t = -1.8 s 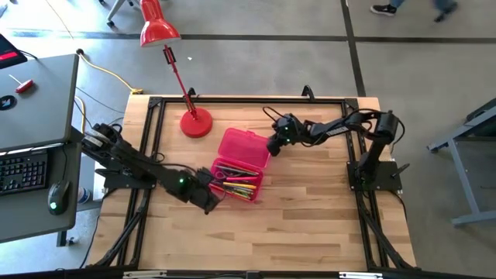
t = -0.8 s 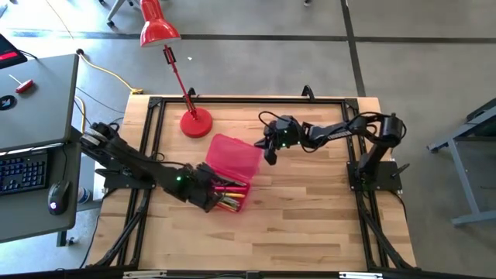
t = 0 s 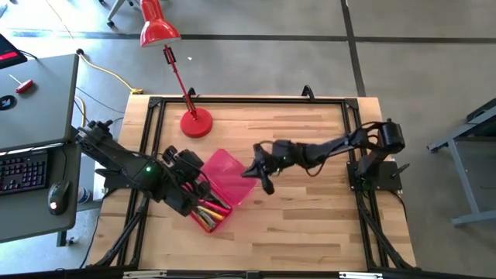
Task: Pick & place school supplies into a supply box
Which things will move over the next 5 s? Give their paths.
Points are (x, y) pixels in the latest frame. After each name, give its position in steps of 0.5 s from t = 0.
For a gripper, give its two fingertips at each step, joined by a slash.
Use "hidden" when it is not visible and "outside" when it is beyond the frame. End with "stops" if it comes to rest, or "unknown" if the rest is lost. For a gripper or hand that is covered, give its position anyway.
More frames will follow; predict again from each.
pink plastic supply box: (219, 190) (217, 191) (217, 191) (221, 190) (227, 189) (233, 188) (231, 191) (231, 196) (236, 198) (240, 200) (240, 200)
robot's left gripper: (203, 162)/(203, 163) (187, 202)/(187, 202) (161, 221)/(164, 222) (179, 218)/(179, 218) (189, 205)/(189, 205) (198, 197)/(198, 197) (205, 196)/(205, 196) (211, 195)/(211, 195) (219, 196)/(220, 196) (208, 192)/(209, 192) (224, 191)/(224, 191)
robot's right gripper: (243, 176)/(243, 176) (243, 170)/(243, 170) (255, 161)/(255, 161) (257, 150)/(257, 150) (255, 154)/(255, 154) (253, 162)/(253, 162) (248, 171)/(248, 171) (242, 181)/(242, 181) (238, 188)/(238, 188) stops

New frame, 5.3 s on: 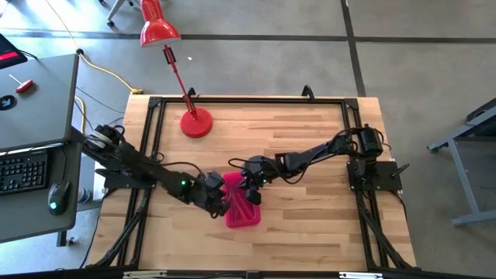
pink plastic supply box: (240, 200) (243, 199) (245, 198) (246, 197) (253, 190) (263, 181) (265, 181) (263, 177) (260, 172) stops
robot's left gripper: (225, 193)/(225, 193) (228, 194)/(228, 194) (230, 184)/(230, 185) (231, 182)/(232, 182) (230, 187)/(231, 187) (230, 187)/(231, 188) (233, 179)/(234, 180) (239, 173)/(240, 174) (239, 175)/(240, 176) (215, 151)/(217, 153) (182, 146)/(183, 149)
robot's right gripper: (242, 185)/(242, 185) (243, 187)/(243, 187) (248, 204)/(248, 204) (245, 212)/(245, 212) (257, 201)/(257, 201) (277, 187)/(277, 187) (281, 204)/(281, 204) (283, 204)/(283, 204) (287, 177)/(287, 177) (307, 157)/(307, 157) (305, 157)/(305, 157)

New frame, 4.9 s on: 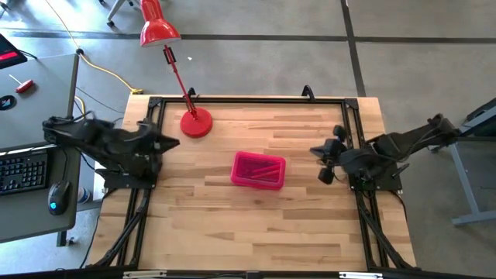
robot's left gripper: (182, 140)/(183, 143) (186, 157)/(186, 160) (191, 164)/(191, 167) (194, 173)/(193, 176) stops
robot's right gripper: (311, 150)/(311, 150) (304, 169)/(304, 169) (306, 164)/(306, 164) stops

